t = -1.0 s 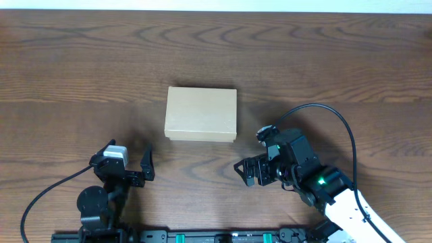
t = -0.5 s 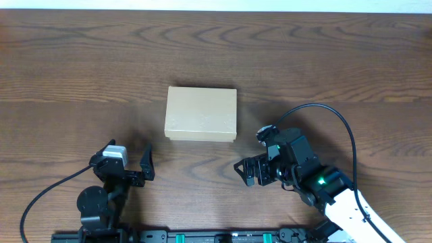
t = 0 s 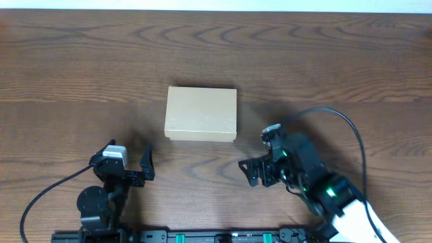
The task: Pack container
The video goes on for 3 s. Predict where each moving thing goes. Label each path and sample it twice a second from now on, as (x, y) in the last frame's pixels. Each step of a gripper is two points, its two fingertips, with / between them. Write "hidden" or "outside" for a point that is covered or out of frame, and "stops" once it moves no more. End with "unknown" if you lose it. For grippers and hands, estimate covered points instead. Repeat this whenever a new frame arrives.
robot's right gripper: (240, 164)/(268, 153) (248, 186)/(272, 163) stops

